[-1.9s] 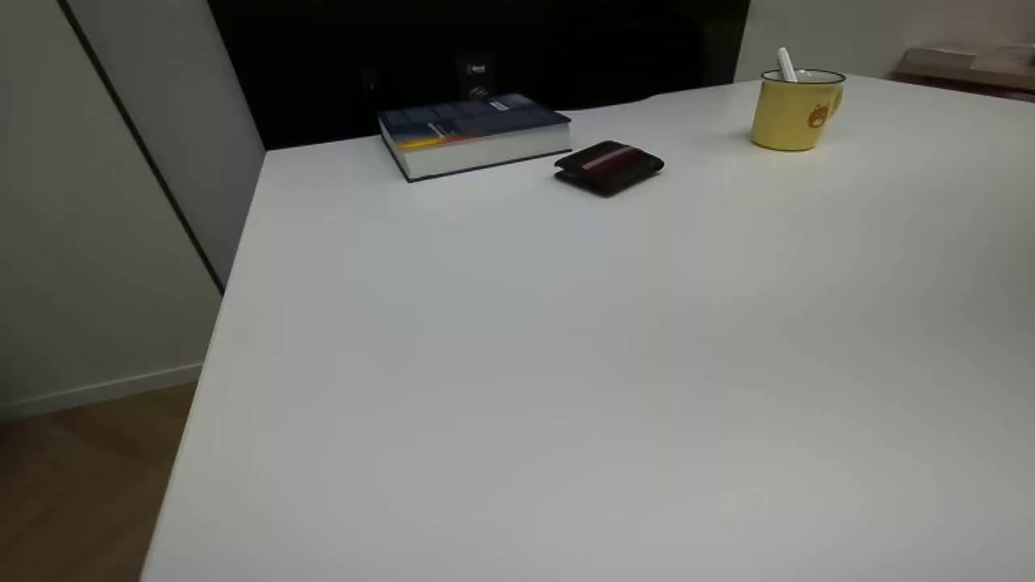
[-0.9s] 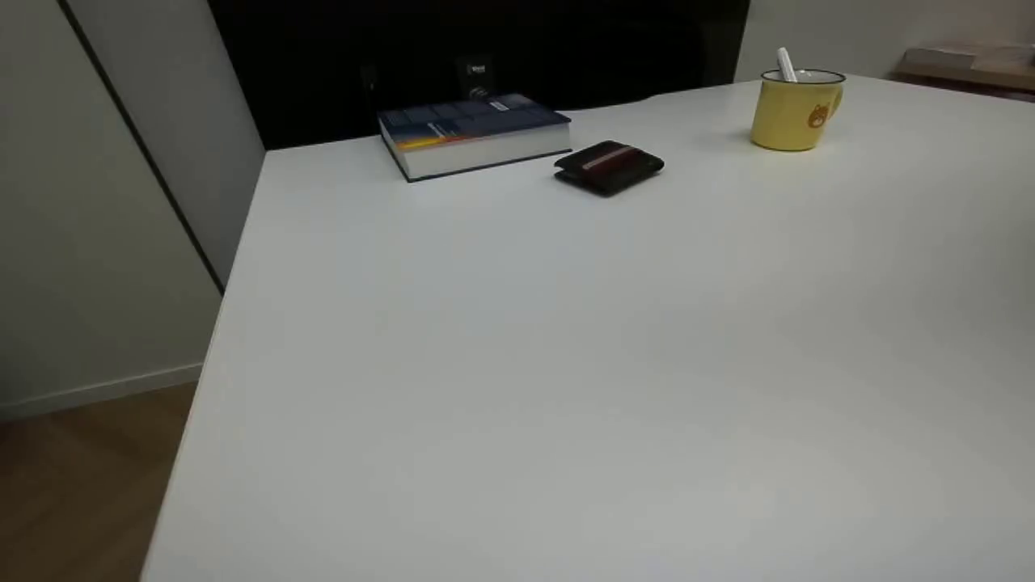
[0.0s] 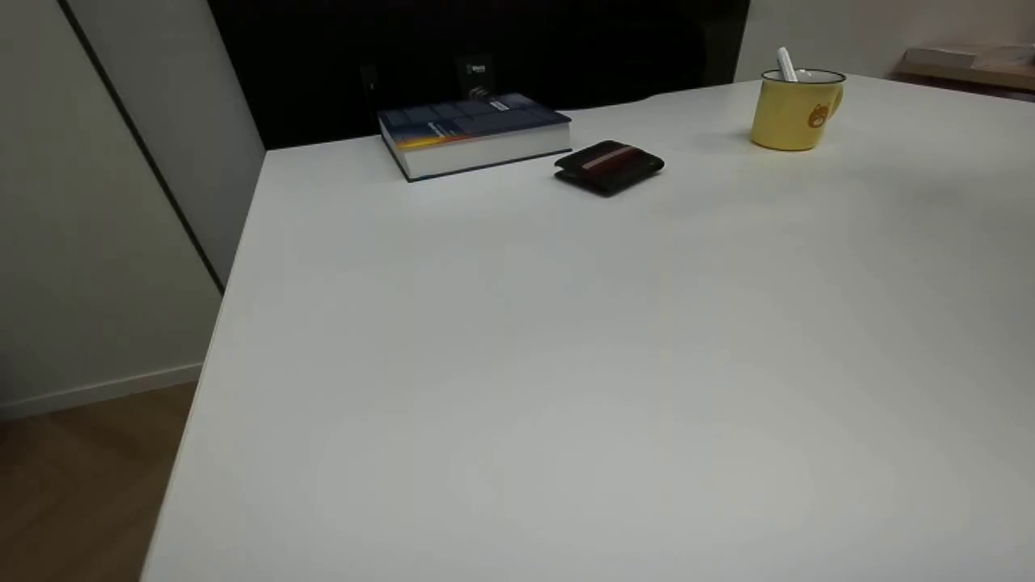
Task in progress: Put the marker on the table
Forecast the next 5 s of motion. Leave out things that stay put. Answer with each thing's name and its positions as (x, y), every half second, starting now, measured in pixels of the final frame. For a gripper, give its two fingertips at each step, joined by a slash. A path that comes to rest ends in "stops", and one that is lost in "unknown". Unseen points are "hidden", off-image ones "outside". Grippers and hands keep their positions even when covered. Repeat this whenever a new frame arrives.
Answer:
robot gripper: outside outside outside (814, 43)/(895, 16) (794, 46)/(876, 18) (791, 41)/(874, 11) outside outside (789, 19)/(860, 0) (776, 29)/(846, 8) (765, 46)/(832, 25)

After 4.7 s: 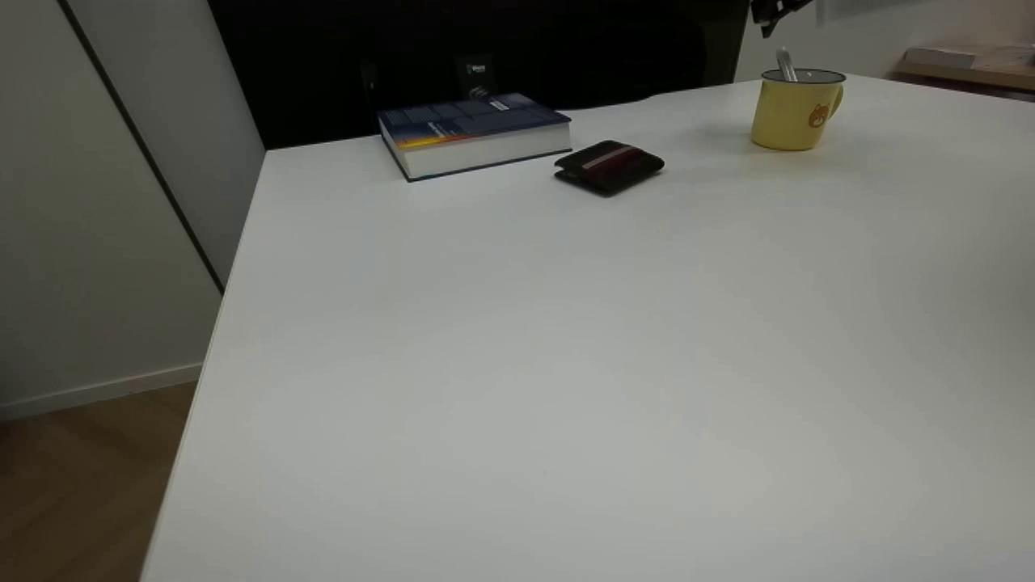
white marker with blue cap: (797, 94) (797, 94) (797, 94) (799, 95) (807, 89) (812, 42) (812, 0) (795, 52) (778, 104) (769, 134) (764, 149)
robot gripper: (767, 37)/(835, 15) (764, 54)/(830, 34) (762, 71)/(826, 53) (780, 69)/(796, 63) (791, 63)/(805, 58) (797, 19)/(812, 15) outside outside (736, 121)/(754, 108) (725, 119)/(753, 106) (708, 115)/(753, 103)

